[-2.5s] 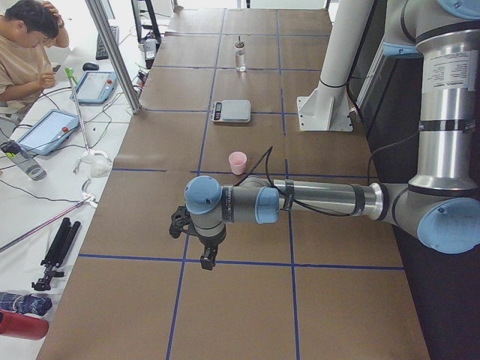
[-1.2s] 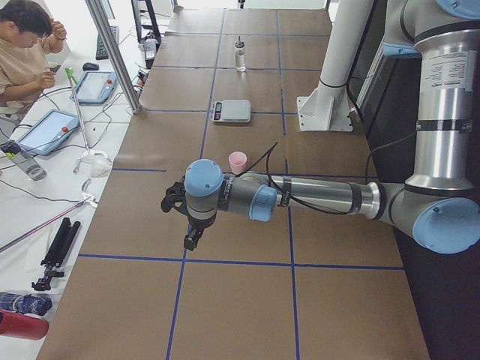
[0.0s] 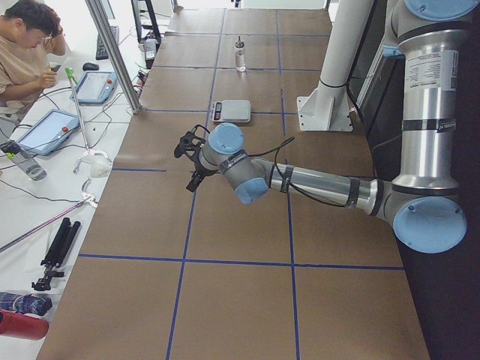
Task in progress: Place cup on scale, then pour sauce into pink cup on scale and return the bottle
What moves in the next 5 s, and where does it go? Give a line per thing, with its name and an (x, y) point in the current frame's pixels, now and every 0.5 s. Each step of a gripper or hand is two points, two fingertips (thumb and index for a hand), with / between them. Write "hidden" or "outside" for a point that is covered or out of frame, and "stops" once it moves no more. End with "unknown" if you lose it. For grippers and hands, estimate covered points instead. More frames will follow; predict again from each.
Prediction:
pink cup: hidden hidden hidden (238, 163) (238, 161) (237, 156) (233, 119) (233, 111) (233, 104) stops
hand on the left: (54, 72)/(56, 74) (53, 71)/(55, 74) (52, 70)/(54, 74) (45, 75)/(48, 79) (24, 98)/(28, 102) (9, 134)/(12, 139) stops
hand on the right: (53, 22)/(47, 13) (46, 36)/(43, 31) (40, 49)/(38, 49) (37, 61)/(36, 66) (43, 70)/(46, 75) (58, 65)/(64, 62) stops
robot's left gripper: (192, 186)/(204, 166) (218, 170)/(220, 157) (229, 171)/(230, 161) (236, 170)/(237, 161) (238, 167)/(238, 166) (237, 160)/(237, 159) (232, 120)/(233, 119) (235, 103)/(235, 103) (234, 102)/(234, 102) (234, 105)/(233, 101) (231, 107)/(232, 95)

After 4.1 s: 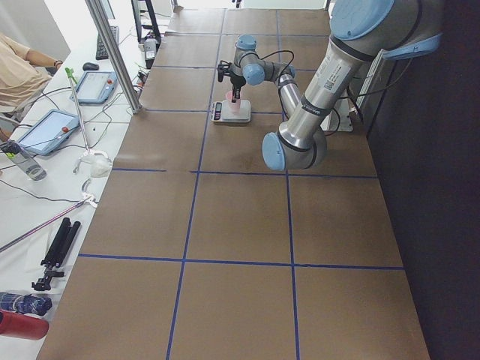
hand on the left: (8, 133)/(11, 137) (8, 133)/(11, 137) (8, 133)/(11, 137) (8, 133)/(11, 137) (8, 133)/(11, 137) (8, 131)/(11, 135) (11, 97)/(15, 100) (13, 63)/(18, 64) (15, 40)/(20, 40) outside outside
hand on the right: (56, 66)/(62, 64) (56, 66)/(62, 64) (56, 66)/(62, 64) (56, 66)/(62, 64) (56, 66)/(62, 64) (55, 66)/(61, 63) (41, 60)/(43, 56) (27, 54)/(26, 49) (17, 49)/(13, 44) outside outside
robot's left gripper: (234, 103)/(234, 102) (234, 106)/(234, 99) (228, 108)/(231, 95) (208, 127)/(217, 115) (173, 187)/(190, 173) (183, 262)/(195, 236) (188, 266)/(199, 240) stops
robot's right gripper: (238, 9)/(234, 4) (238, 9)/(234, 4) (237, 8)/(233, 4) (235, 11)/(233, 7) (239, 25)/(239, 21) (245, 34)/(245, 29) (250, 44)/(250, 36) (250, 51)/(250, 43) (246, 58)/(246, 50) stops

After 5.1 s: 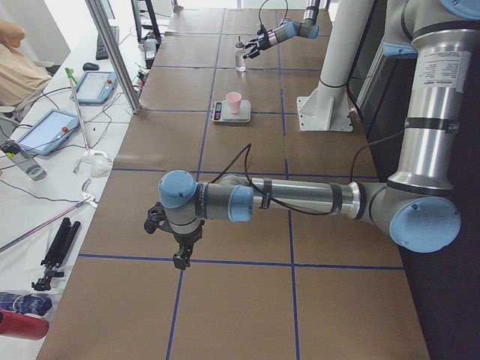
clear glass sauce bottle: (240, 56) (240, 56) (240, 56) (240, 56) (237, 53) (234, 49) (230, 51) (226, 54) (226, 60) (225, 67) (225, 73)
robot's left gripper: (187, 264)/(199, 239) (187, 264)/(199, 238) (187, 264)/(199, 238) (187, 261)/(199, 235) (190, 262)/(201, 236) (201, 265)/(211, 239) (201, 264)/(211, 238) stops
robot's right gripper: (243, 59)/(244, 50) (241, 59)/(241, 51) (239, 58)/(239, 49) (237, 56)/(237, 50) (235, 53)/(235, 47) (232, 50)/(232, 43) (227, 49)/(227, 41) (223, 57)/(223, 47) (222, 68)/(221, 56) (222, 79)/(220, 67) (224, 81)/(222, 70)

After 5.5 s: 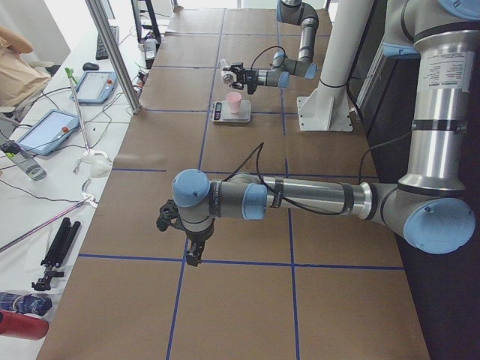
hand on the left: outside (14, 100)/(18, 105) (16, 103)/(19, 108) (18, 107)/(21, 112) (20, 112)/(23, 117) stops
robot's right gripper: (224, 81)/(223, 70) (225, 80)/(224, 70) (226, 79)/(225, 70) (226, 79)/(226, 70) (227, 79)/(226, 70) (227, 79)/(226, 70) (226, 79)/(226, 69) (227, 79)/(227, 67) (230, 82)/(229, 70) (231, 75)/(230, 65) (228, 66)/(228, 58)

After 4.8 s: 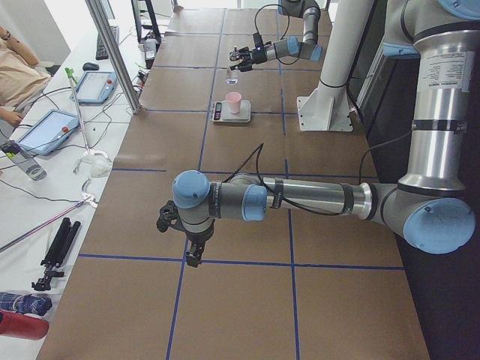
clear glass sauce bottle: (233, 68) (230, 63) (231, 60) (232, 59) stops
hand on the right: (1, 35)/(0, 30) (1, 37)/(0, 31) (1, 38)/(0, 31) (1, 38)/(0, 31) (2, 37)/(0, 31) (2, 35)/(0, 28) (12, 37)/(10, 31) (47, 54)/(51, 50) (61, 61)/(67, 58) stops
robot's right gripper: (231, 69)/(230, 61) (226, 63)/(226, 56) (228, 57)/(229, 51) (229, 57)/(231, 51) (230, 58)/(232, 52) (231, 59)/(232, 53) stops

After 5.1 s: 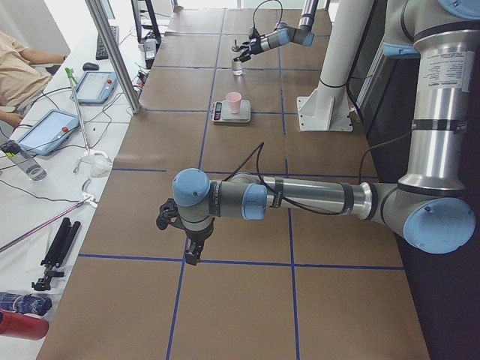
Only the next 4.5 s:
robot's right gripper: (234, 61)/(236, 51) (238, 61)/(239, 52) (244, 62)/(244, 52) (248, 54)/(248, 46) (246, 51)/(246, 41) (236, 42)/(236, 29) (228, 30)/(227, 15) (220, 16)/(216, 1) (220, 2)/outside outside

